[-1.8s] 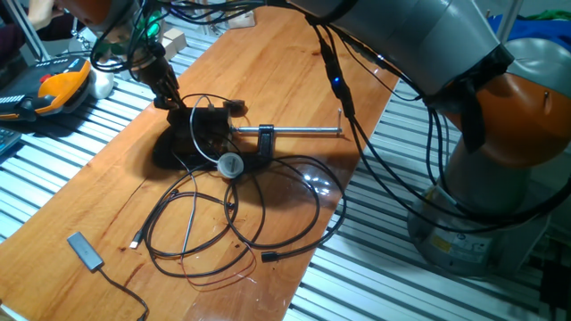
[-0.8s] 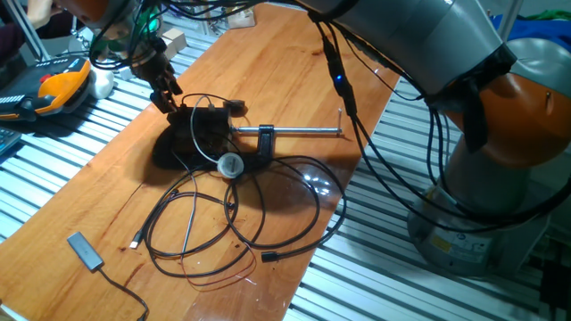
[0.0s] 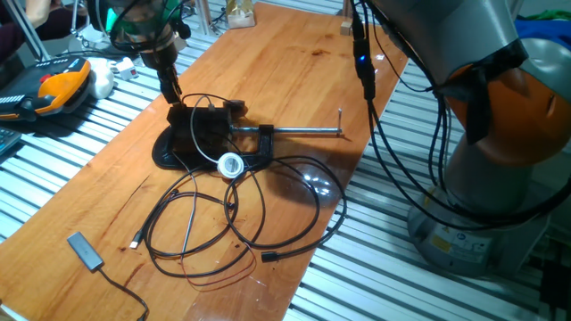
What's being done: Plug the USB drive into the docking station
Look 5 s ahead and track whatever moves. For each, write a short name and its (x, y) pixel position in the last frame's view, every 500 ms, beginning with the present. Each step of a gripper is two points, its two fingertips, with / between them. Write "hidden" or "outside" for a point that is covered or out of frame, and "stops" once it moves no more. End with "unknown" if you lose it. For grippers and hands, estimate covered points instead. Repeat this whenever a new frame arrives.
small black USB drive: (178, 104) (178, 104) (179, 104) (179, 104) (179, 104) (178, 103) (174, 100) (165, 90) (157, 82) (153, 79) (154, 78)
gripper: (177, 94)/(178, 108) (179, 99)/(179, 107) (180, 103)/(180, 106) (180, 104)/(180, 106) (180, 104)/(180, 107) (178, 101)/(178, 104) (175, 89)/(176, 102) (165, 87)/(166, 92) (156, 84)/(156, 84) (152, 80)/(152, 80) (154, 78)/(154, 78)

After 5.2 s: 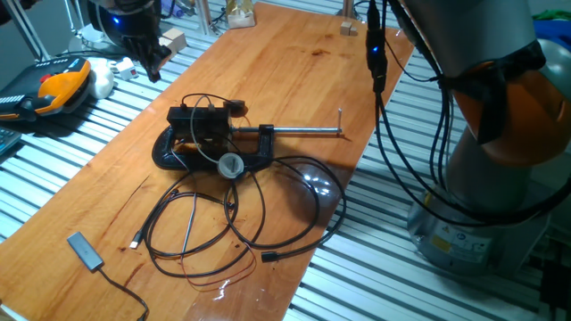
small black USB drive: (155, 78) (165, 89) (168, 93) (169, 94) (173, 96) (195, 97) (206, 102) (206, 103) (206, 99) stops
gripper: (155, 79)/(155, 79) (166, 90)/(166, 90) (169, 94)/(169, 94) (169, 94)/(169, 94) (171, 96)/(171, 96) (194, 98)/(194, 98) (204, 104)/(204, 104) (205, 104)/(205, 104) (205, 103)/(205, 103) (204, 98)/(204, 98) (204, 98)/(204, 98)

